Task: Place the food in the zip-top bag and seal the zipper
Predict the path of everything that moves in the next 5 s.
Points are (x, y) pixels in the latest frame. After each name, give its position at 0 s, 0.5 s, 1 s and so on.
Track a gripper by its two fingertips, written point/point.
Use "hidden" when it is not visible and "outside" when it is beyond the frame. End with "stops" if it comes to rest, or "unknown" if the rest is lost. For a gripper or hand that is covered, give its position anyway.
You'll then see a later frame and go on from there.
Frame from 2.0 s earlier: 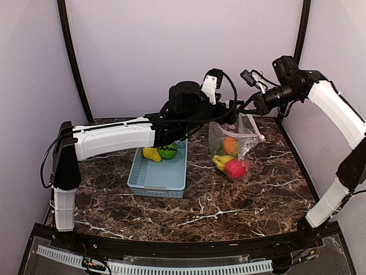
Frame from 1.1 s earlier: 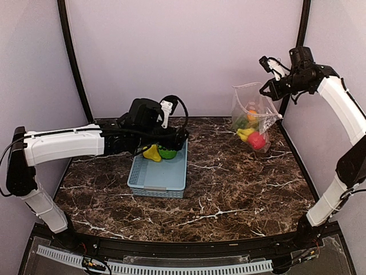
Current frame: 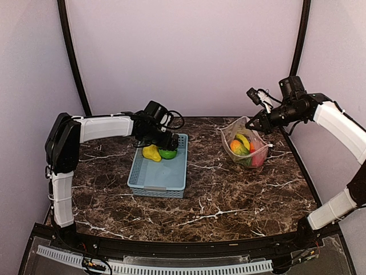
clear zip-top bag: (245, 144) (245, 144) (244, 144) (242, 143) (240, 142) (239, 142) (237, 144) (237, 144) stops
green toy watermelon: (168, 150) (168, 150) (172, 140) (190, 115) (214, 119) (231, 129) (232, 133) (235, 144) (237, 147) stops
orange-green toy mango: (239, 148) (239, 148) (238, 149) (235, 149) (231, 147) (229, 150) (227, 152) (227, 152) stops
red toy apple: (257, 159) (257, 159) (256, 159) (254, 160) (250, 161) (246, 163) (242, 168) (243, 171) stops
yellow toy banana: (243, 142) (243, 142) (243, 142) (242, 142) (239, 144) (238, 148) (237, 152) hidden hidden hidden hidden
dark green toy vegetable: (245, 159) (245, 159) (244, 159) (241, 159) (236, 158) (232, 158) (228, 159) (228, 160) (229, 161) (228, 163) (228, 164)
robot's left gripper: (160, 141)/(178, 146) (161, 146)/(175, 151) (161, 145)/(176, 149) (175, 104)/(194, 109) (214, 119)/(229, 126) (221, 124)/(240, 132) (220, 120)/(243, 129) (201, 107)/(226, 118) (151, 133)/(174, 138) (149, 139)/(168, 146) (145, 145)/(162, 152)
robot's right gripper: (246, 126)/(247, 126) (246, 126)/(246, 126) (246, 126)/(246, 126) (241, 124)/(241, 124) (238, 120)/(238, 119) (238, 117)/(238, 117) (242, 115)/(242, 115) (242, 115)/(243, 115) (242, 116)/(242, 116) (241, 120)/(241, 120) (241, 120)/(241, 120)

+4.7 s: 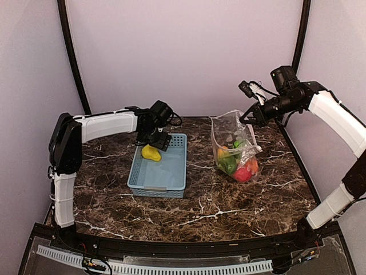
clear zip-top bag: (235, 147) (235, 147) (235, 147) (235, 147) (236, 147) (236, 147) (233, 156) (233, 166) (234, 167) (231, 161) (229, 155)
green toy watermelon: (237, 148) (237, 148) (237, 149) (237, 150) (237, 150) (237, 150) (230, 157) (226, 164) (226, 166) (225, 162) (224, 158)
yellow toy pear: (151, 152) (153, 156) (158, 156) (187, 137) (218, 131) (234, 151) (233, 162) (236, 171) (238, 172) (237, 163) (237, 156)
orange-green toy mango: (225, 154) (225, 154) (225, 154) (225, 155) (225, 155) (225, 155) (218, 170) (220, 183) (221, 184) (224, 178) (226, 172)
red toy apple: (242, 173) (242, 173) (242, 173) (242, 174) (242, 174) (242, 174) (239, 180) (241, 186) (241, 186) (241, 181) (241, 177)
yellow toy banana: hidden hidden hidden hidden hidden hidden (224, 184) (225, 192) (225, 192) (226, 188) (226, 184)
dark green toy vegetable: (228, 164) (228, 164) (228, 165) (228, 165) (228, 165) (228, 165) (226, 179) (230, 191) (230, 191) (218, 185) (208, 179)
robot's left gripper: (147, 139)/(164, 146) (146, 149)/(162, 155) (153, 152)/(166, 157) (180, 117)/(195, 124) (220, 114)/(233, 124) (216, 109)/(238, 124) (187, 112)/(204, 137) (209, 147)/(215, 171) (225, 154)/(227, 163) (216, 140)/(217, 141) (212, 137)/(213, 138)
robot's right gripper: (241, 120)/(241, 120) (241, 120)/(241, 120) (241, 121)/(241, 121) (241, 122)/(241, 121) (240, 122)/(240, 122) (240, 121)/(240, 121) (240, 128)/(240, 128) (239, 138)/(239, 138) (239, 140)/(239, 139) (268, 143)/(268, 136) (265, 144)/(265, 138)

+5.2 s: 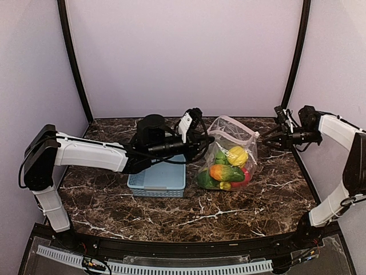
clear zip-top bag: (229, 155) (229, 155) (229, 153) (231, 149) (234, 146) (237, 148) (244, 153) (240, 159) stops
green toy watermelon: (224, 158) (224, 158) (222, 157) (223, 153) (228, 149) (231, 151) (242, 157) (235, 161) (235, 161) (236, 161) (239, 162)
yellow toy pear: (237, 156) (237, 156) (236, 154) (238, 150) (245, 147) (247, 148) (258, 151) (251, 153) (252, 154) (253, 154) (256, 156)
orange-green toy mango: (226, 172) (226, 172) (225, 171) (227, 166) (230, 162) (231, 163) (245, 170) (245, 175) stops
red toy apple: (241, 177) (241, 177) (240, 175) (242, 171) (247, 166) (251, 167) (267, 168) (262, 165) (262, 169) (263, 171) (264, 174)
yellow toy banana: (226, 184) (226, 184) (225, 182) (228, 178) (233, 173) (236, 174) (254, 180) (253, 182) (253, 183) stops
dark green toy vegetable: (208, 179) (208, 179) (208, 178) (210, 175) (217, 172) (221, 173) (239, 183) (235, 190) stops
robot's left gripper: (212, 138)/(213, 139) (213, 137)/(213, 138) (212, 136)/(212, 137) (207, 134)/(208, 135) (197, 123)/(206, 138) (239, 95)/(247, 115) (256, 112)/(262, 129) (262, 111)/(266, 120) (264, 111)/(268, 119) (264, 113)/(268, 120) (265, 121)/(266, 123)
robot's right gripper: (263, 142)/(263, 137) (258, 145)/(256, 140) (254, 142)/(254, 142) (267, 125)/(267, 125) (268, 130)/(268, 130) (268, 120)/(268, 120) (268, 120)/(268, 119) (268, 122)/(268, 122) (268, 123)/(268, 122) (268, 123)/(268, 123) (267, 126)/(267, 126)

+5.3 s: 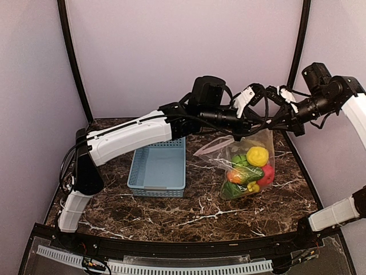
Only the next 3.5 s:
clear zip-top bag: (244, 160) (252, 155) (256, 152) (258, 150) (258, 149) (256, 144) (249, 131) (249, 152)
green toy watermelon: (241, 163) (246, 160) (251, 157) (253, 155) (255, 154) (252, 148) (243, 133) (247, 148)
yellow toy pear: (257, 156) (262, 153) (266, 149) (268, 146) (268, 145) (265, 140) (257, 128) (263, 158)
orange-green toy mango: (245, 175) (250, 170) (255, 167) (258, 164) (259, 162) (256, 157) (245, 143) (242, 162)
red toy apple: (265, 175) (270, 171) (274, 166) (275, 164) (276, 162) (272, 157) (262, 143) (259, 154)
yellow toy banana: (253, 186) (256, 183) (261, 179) (264, 176) (265, 175) (261, 169) (250, 154) (240, 149)
dark green toy vegetable: (234, 189) (238, 186) (244, 182) (247, 180) (248, 179) (244, 172) (232, 155) (230, 157)
robot's left gripper: (264, 124)/(265, 126) (248, 128)/(249, 130) (222, 136)/(224, 138) (218, 137)/(219, 140) (211, 138)/(214, 142) (221, 139)/(225, 145) (226, 120)/(227, 122) (213, 149)/(216, 157)
robot's right gripper: (269, 127)/(269, 127) (280, 120)/(280, 119) (286, 115)/(286, 115) (285, 114)/(285, 114) (284, 112)/(285, 112) (283, 113)/(283, 113) (278, 99)/(278, 99) (277, 139)/(278, 133)

